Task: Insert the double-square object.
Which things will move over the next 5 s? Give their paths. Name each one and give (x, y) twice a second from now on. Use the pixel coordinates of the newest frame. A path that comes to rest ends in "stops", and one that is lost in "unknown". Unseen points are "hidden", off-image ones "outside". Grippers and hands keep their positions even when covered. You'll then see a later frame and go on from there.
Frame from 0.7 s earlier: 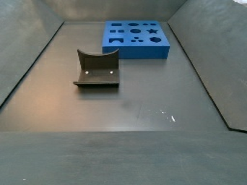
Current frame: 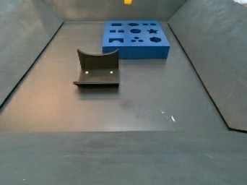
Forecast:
yellow double-square object: (128, 2) (127, 2) (126, 2) (122, 3) (118, 5) (114, 6) (111, 7) (112, 8) (114, 10) (116, 11) (114, 14)

